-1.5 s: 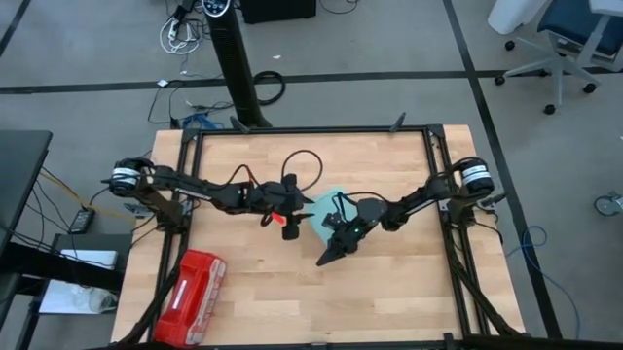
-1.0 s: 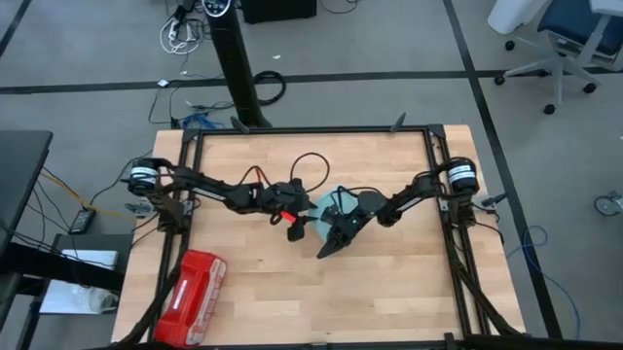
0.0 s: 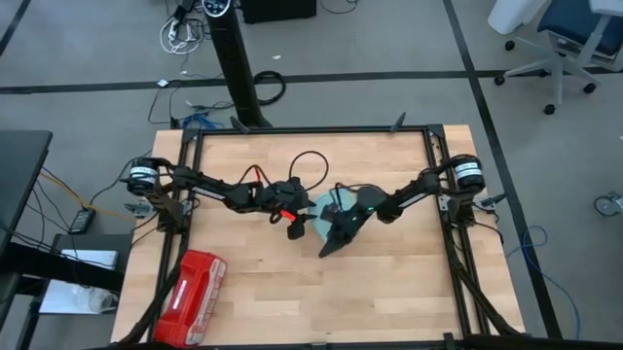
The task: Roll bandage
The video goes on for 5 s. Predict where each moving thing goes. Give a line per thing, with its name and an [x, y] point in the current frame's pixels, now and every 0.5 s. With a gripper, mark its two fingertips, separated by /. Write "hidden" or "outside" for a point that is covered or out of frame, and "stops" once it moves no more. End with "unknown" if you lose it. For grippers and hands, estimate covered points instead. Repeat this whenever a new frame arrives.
robot's left gripper: [316, 206]/[317, 217] [316, 205]/[317, 216] [316, 206]/[317, 217] [317, 206]/[318, 217] [316, 208]/[317, 218] [318, 207]/[319, 218] [324, 217]/[323, 228] [325, 221]/[324, 232] stops
robot's right gripper: [321, 254]/[321, 254] [317, 256]/[317, 256] [321, 240]/[321, 240] [318, 240]/[318, 240] [331, 214]/[331, 214] [335, 207]/[335, 207] [335, 207]/[334, 207] [333, 204]/[333, 204] [333, 204]/[333, 204] [341, 206]/[340, 206] [342, 199]/[342, 199]

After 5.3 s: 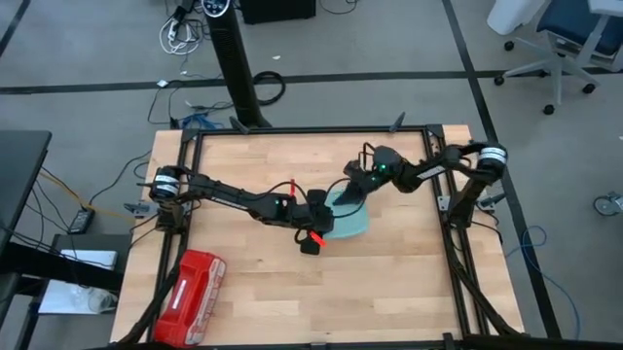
robot's left gripper: [331, 221]/[329, 232] [331, 221]/[329, 232] [331, 220]/[329, 232] [331, 219]/[329, 230] [331, 218]/[329, 229] [331, 218]/[329, 229] [330, 218]/[329, 229] [332, 218]/[330, 229] [336, 217]/[335, 229] [337, 236]/[335, 248] [335, 240]/[332, 251]
robot's right gripper: [335, 206]/[335, 206] [333, 199]/[333, 199] [339, 202]/[339, 202] [340, 221]/[340, 221] [338, 225]/[338, 225] [339, 227]/[339, 227] [341, 231]/[341, 231] [341, 224]/[341, 224] [344, 210]/[344, 210] [339, 181]/[339, 181] [335, 186]/[335, 186]

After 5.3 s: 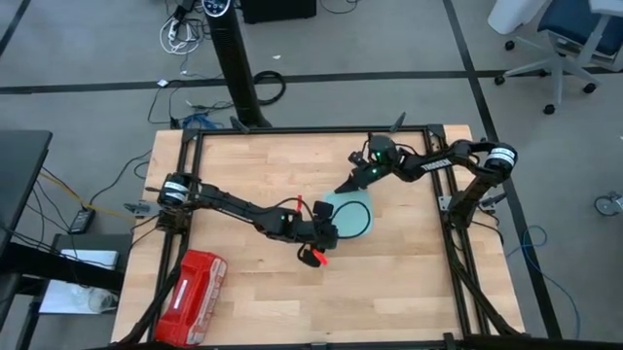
robot's left gripper: [335, 229]/[333, 240] [326, 216]/[325, 227] [324, 214]/[323, 226] [329, 220]/[328, 232] [343, 227]/[341, 238] [347, 222]/[347, 234] [344, 221]/[344, 232] [343, 215]/[344, 226] [356, 225]/[353, 237] [350, 207]/[350, 216] [347, 212]/[347, 221]
robot's right gripper: [335, 192]/[335, 192] [336, 206]/[336, 206] [344, 189]/[344, 189] [352, 193]/[352, 193] [351, 185]/[351, 185] [352, 181]/[352, 181] [351, 182]/[351, 182] [351, 167]/[351, 167] [350, 172]/[350, 172] [354, 180]/[353, 180] [350, 180]/[350, 180]

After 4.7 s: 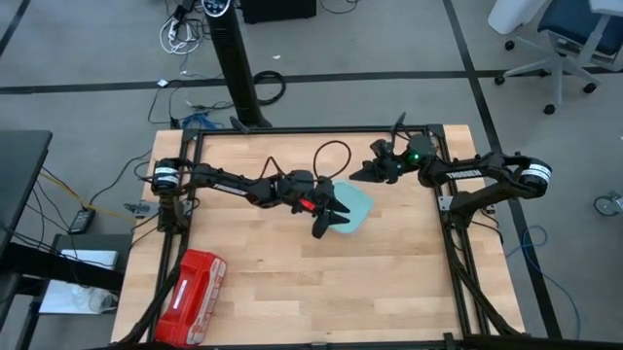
robot's left gripper: [350, 212]/[349, 221] [345, 208]/[345, 217] [339, 202]/[340, 210] [331, 203]/[332, 213] [329, 204]/[330, 214] [329, 204]/[331, 214] [329, 205]/[330, 214] [328, 205]/[329, 214] [332, 213]/[330, 224] [331, 210]/[328, 221] [329, 212]/[325, 223]
robot's right gripper: [351, 178]/[351, 178] [350, 187]/[350, 187] [342, 189]/[342, 189] [332, 207]/[332, 207] [327, 190]/[327, 190] [326, 185]/[326, 185] [322, 191]/[322, 192] [322, 190]/[322, 190] [326, 183]/[326, 184] stops

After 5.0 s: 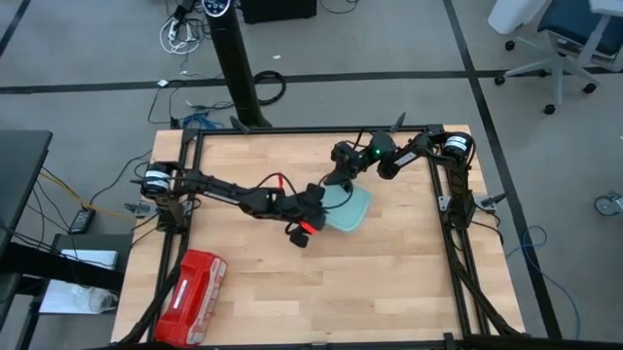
robot's left gripper: [329, 212]/[325, 223] [327, 212]/[323, 222] [326, 210]/[322, 220] [328, 211]/[324, 222] [328, 210]/[324, 220] [327, 209]/[324, 219] [327, 209]/[324, 219] [328, 209]/[324, 219] [327, 207]/[324, 217] [326, 196]/[327, 207] [331, 195]/[331, 206]
robot's right gripper: [326, 183]/[326, 184] [323, 181]/[323, 181] [318, 187]/[318, 187] [322, 178]/[322, 178] [322, 192]/[322, 192] [325, 184]/[325, 184] [325, 189]/[325, 190] [316, 183]/[316, 183] [317, 186]/[317, 186] [320, 183]/[320, 183] [344, 185]/[344, 185]

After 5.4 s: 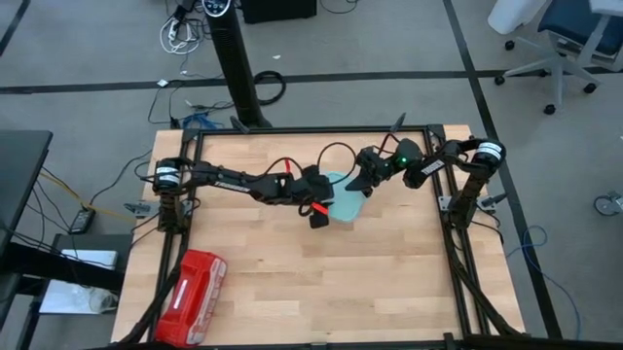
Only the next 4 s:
teal lidded container: [340, 196] [341, 199] [342, 202] [342, 209] [339, 223] [337, 233] [338, 229] [338, 226] [339, 224]
robot's left gripper: [331, 192]/[333, 202] [329, 195]/[331, 205] [333, 200]/[334, 210] [330, 210]/[329, 220] [327, 227]/[324, 238] [326, 227]/[324, 237] [327, 224]/[326, 235] stops
robot's right gripper: [347, 189]/[347, 189] [347, 190]/[347, 191] [354, 196]/[354, 197] [352, 213]/[351, 213] [348, 233]/[348, 233] [339, 232]/[339, 232] [349, 223]/[349, 223] [344, 221]/[344, 221] [340, 219]/[340, 220]

